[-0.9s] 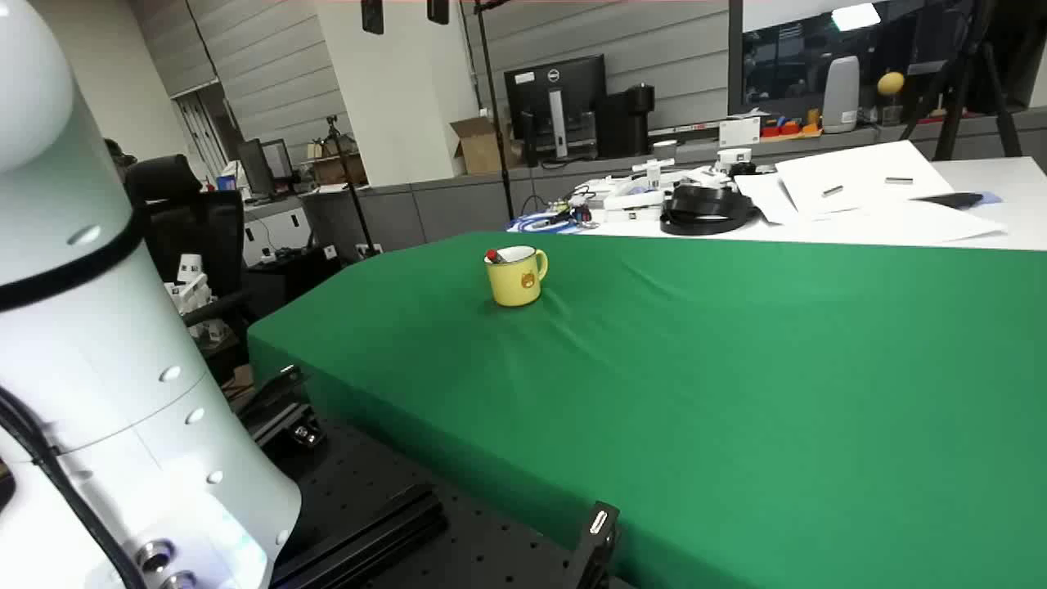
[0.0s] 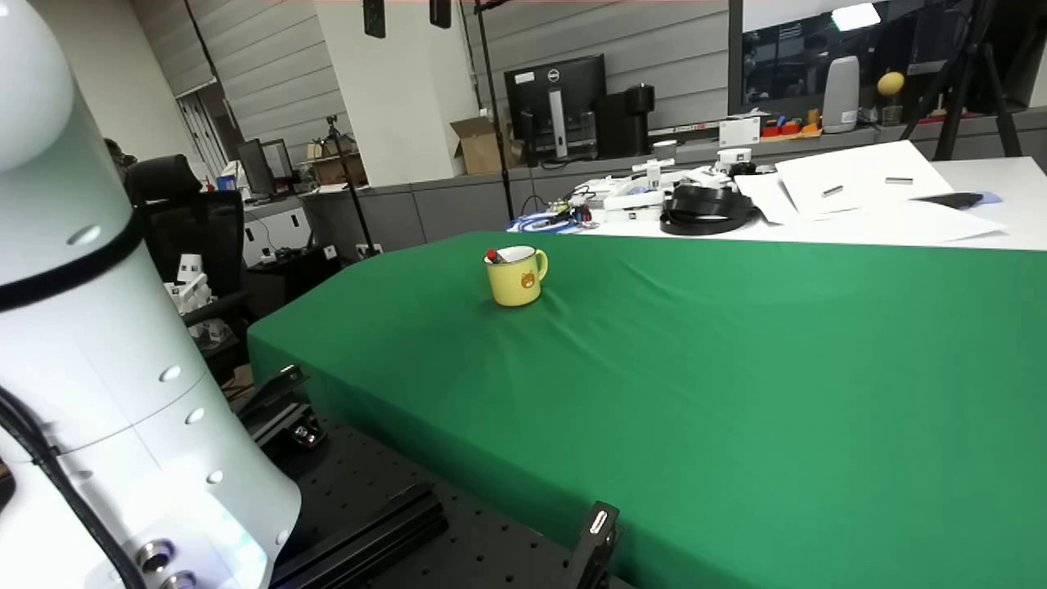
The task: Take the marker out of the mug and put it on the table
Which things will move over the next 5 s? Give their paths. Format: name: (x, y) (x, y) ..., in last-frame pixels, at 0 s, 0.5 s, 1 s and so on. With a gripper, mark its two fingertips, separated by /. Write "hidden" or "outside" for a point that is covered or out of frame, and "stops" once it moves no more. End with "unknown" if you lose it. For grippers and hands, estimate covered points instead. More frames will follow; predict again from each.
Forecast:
marker with red ends: (509, 272) (509, 272) (509, 272) (509, 272) (509, 272) (509, 272) (509, 272) (509, 272) (506, 271) (501, 268) (497, 238)
gripper: (441, 27)/(381, 36) (478, 79)/(420, 86) (509, 120)/(455, 123) (511, 169)/(464, 163) (511, 181)/(465, 173) (511, 192)/(469, 180) (515, 231)/(479, 212) (508, 259)/(476, 237) (497, 260)/(480, 249) (493, 258)/(485, 252) (495, 227)/(487, 221)

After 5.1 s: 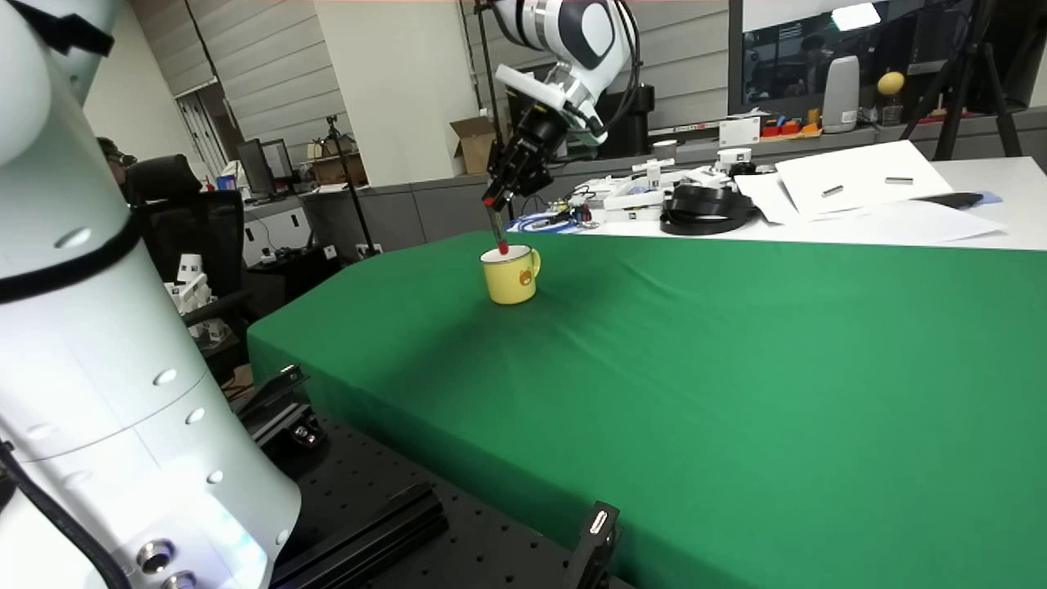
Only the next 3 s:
marker with red ends: (496, 226) (511, 190) (567, 224) (605, 262) (599, 280) stops
gripper: (495, 211)/(487, 205) (506, 171)/(497, 166) (568, 207)/(557, 205) (598, 254)/(587, 253) (589, 287)/(578, 286) (586, 237)/(554, 236) (572, 204)/(528, 204)

